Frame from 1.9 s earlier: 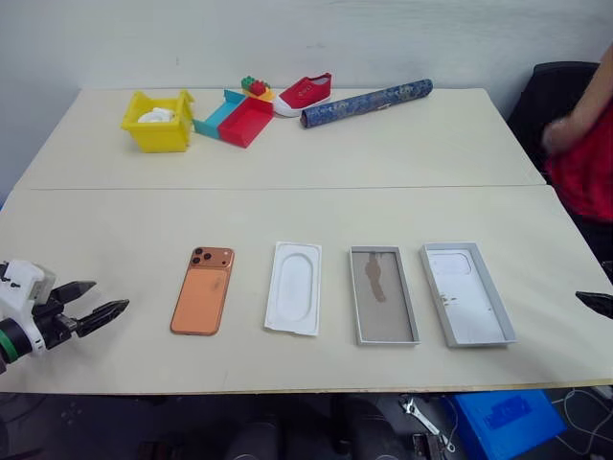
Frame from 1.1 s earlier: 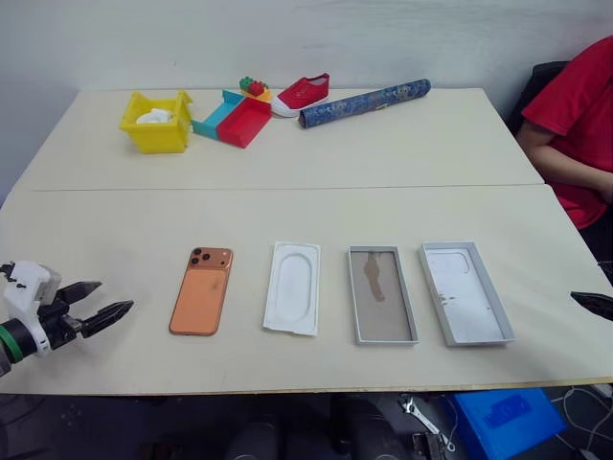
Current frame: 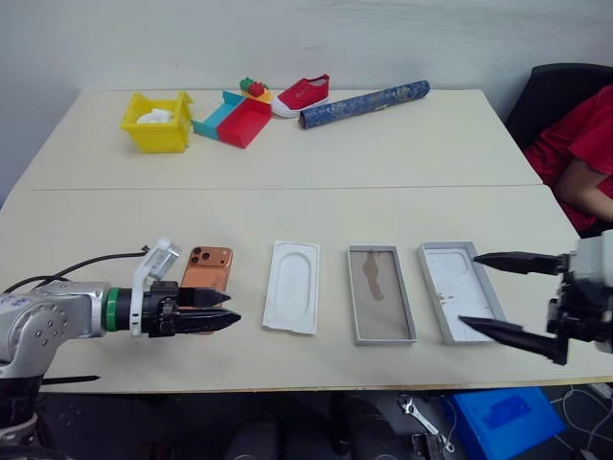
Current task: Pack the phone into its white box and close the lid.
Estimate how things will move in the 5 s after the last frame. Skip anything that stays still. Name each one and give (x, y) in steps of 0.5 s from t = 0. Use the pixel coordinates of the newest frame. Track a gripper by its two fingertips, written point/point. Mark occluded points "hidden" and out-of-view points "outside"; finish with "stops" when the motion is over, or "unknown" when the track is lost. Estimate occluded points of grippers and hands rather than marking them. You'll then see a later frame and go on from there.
orange phone: (202, 289) (210, 287) (219, 284) (214, 285) (211, 284) (206, 284) (209, 282) stops
white insert tray: (292, 287) (300, 287) (308, 286) (311, 287) (313, 282) (313, 267) (314, 267) (339, 278) (364, 291) (372, 300) (375, 307)
white box base with grey interior: (380, 294) (387, 296) (393, 298) (390, 297) (387, 297) (384, 294) (380, 306) stops
white box lid with phone picture: (465, 292) (470, 297) (475, 302) (471, 300) (468, 298) (466, 296) (470, 297) stops
left gripper: (232, 297)/(241, 317) (258, 303)/(266, 314) (285, 309)/(290, 310) (289, 311)/(293, 310) (288, 306)/(290, 305) (284, 292)/(286, 290) (285, 293)/(287, 291) (309, 303)/(312, 301) (335, 313)/(338, 311) (345, 321)/(348, 320) (348, 325)/(358, 323)
right gripper: (473, 259)/(458, 317) (451, 267)/(437, 328) (430, 276)/(416, 338) (425, 281)/(412, 343) (423, 289)/(411, 352) (392, 323)/(389, 360) (378, 350)/(378, 360) (370, 352)/(371, 364) (429, 320)/(420, 374) (442, 310)/(427, 373) (441, 308)/(423, 370)

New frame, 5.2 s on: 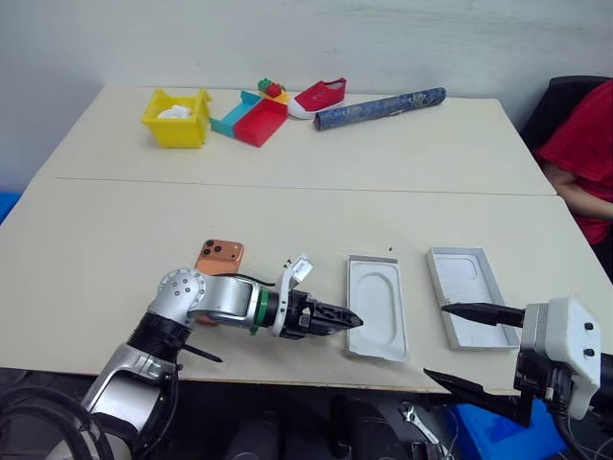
orange phone: (212, 282) (209, 282) (209, 283) (210, 283) (210, 283) (208, 283) (208, 283) (209, 283) (206, 285) (213, 286) (239, 287)
white insert tray: (376, 310) (375, 310) (376, 310) (377, 307) (378, 296) (378, 289) (377, 289) (378, 291) (378, 291) (380, 292) (384, 292)
white box base with grey interior: (376, 307) (375, 307) (375, 307) (377, 304) (378, 295) (378, 289) (377, 290) (378, 293) (378, 293) (380, 293) (384, 294)
left gripper: (349, 326)/(364, 323) (327, 296)/(335, 295) (311, 283)/(312, 291) (316, 290)/(316, 293) (320, 291)/(320, 294) (324, 294)/(324, 296) (327, 297)/(327, 300) (290, 296)/(291, 298) (210, 293)/(213, 293) (187, 294)/(193, 291) (226, 302)/(237, 298)
right gripper: (441, 308)/(423, 369) (418, 302)/(406, 344) (382, 296)/(382, 299) (372, 277)/(372, 279) (372, 264)/(372, 267) (378, 286)/(378, 289) (380, 319)/(380, 322) (355, 316)/(355, 319) (308, 304)/(308, 307) (278, 301)/(278, 304) (274, 301)/(274, 304)

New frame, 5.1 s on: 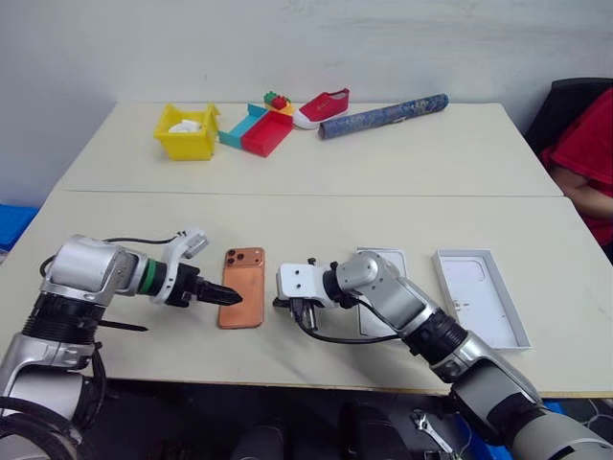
orange phone: (242, 287) (251, 288) (251, 286) (251, 281) (283, 277) (356, 280) (390, 286) (387, 288) (393, 295) stops
white insert tray: (385, 292) (383, 293) (384, 293) (384, 294) (389, 297) (396, 299) stops
white box base with grey interior: (385, 294) (383, 295) (384, 295) (384, 295) (389, 297) (396, 300) stops
white box lid with phone picture: (480, 299) (478, 299) (478, 301) (479, 302) (486, 306) stops
left gripper: (231, 303)/(243, 299) (241, 301)/(253, 297) (246, 297)/(254, 289) (253, 302)/(260, 295) (287, 308)/(294, 304) (358, 312)/(365, 311) (394, 315)/(402, 313) (397, 317)/(405, 316) (416, 328)/(426, 328) (400, 314)/(408, 324) (369, 288)/(373, 313)
right gripper: (273, 301)/(273, 304) (272, 300)/(272, 303) (270, 300)/(270, 303) (279, 295)/(279, 298) (339, 288)/(334, 308) (434, 283)/(415, 329) (456, 282)/(430, 329) (455, 282)/(428, 328) (457, 283)/(429, 329) (460, 283)/(429, 325) (466, 284)/(431, 319)

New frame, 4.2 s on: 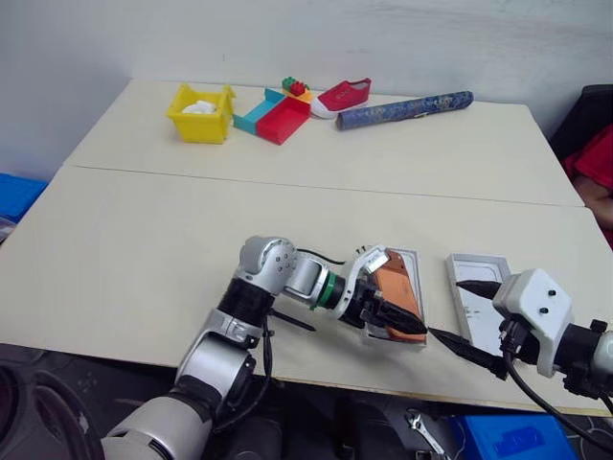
white box lid with phone picture: (489, 306) (490, 306) (491, 307) (488, 305) (481, 302) (405, 283) (344, 263) (343, 273) (351, 279) (364, 282) (392, 292)
left gripper: (419, 330)/(428, 331) (387, 304)/(394, 320) (356, 278)/(360, 309) (335, 256)/(332, 302) (331, 250)/(327, 299) (323, 251)/(320, 299) (312, 249)/(312, 295) (311, 262)/(312, 281) (330, 270)/(331, 277) (353, 276)/(353, 279) (378, 283)/(377, 286)
right gripper: (456, 283)/(427, 328) (462, 284)/(430, 323) (469, 284)/(432, 317) (473, 289)/(440, 308) (460, 292)/(452, 297) (399, 280)/(384, 282) (342, 252)/(333, 251) (340, 259)/(334, 258) (349, 271)/(343, 270) (388, 293)/(375, 295) (414, 345)/(399, 362)

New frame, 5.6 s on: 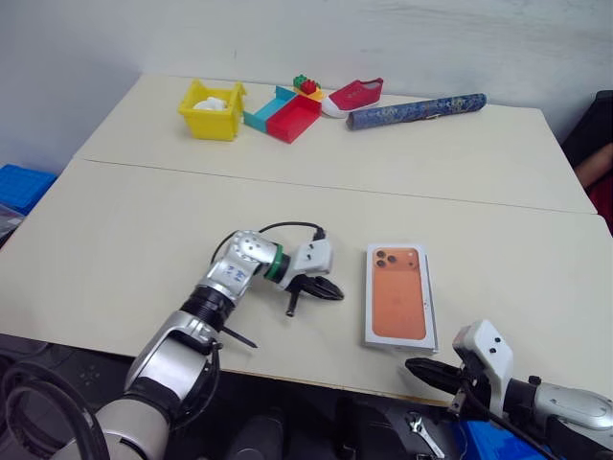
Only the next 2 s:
left gripper: (344, 295)/(343, 298) (371, 289)/(370, 292) (362, 278)/(361, 281) (395, 283)/(394, 286) (387, 279)/(386, 282)
right gripper: (406, 360)/(405, 363) (406, 352)/(405, 355) (417, 348)/(416, 351) (416, 322)/(415, 325) (413, 323)/(412, 326)

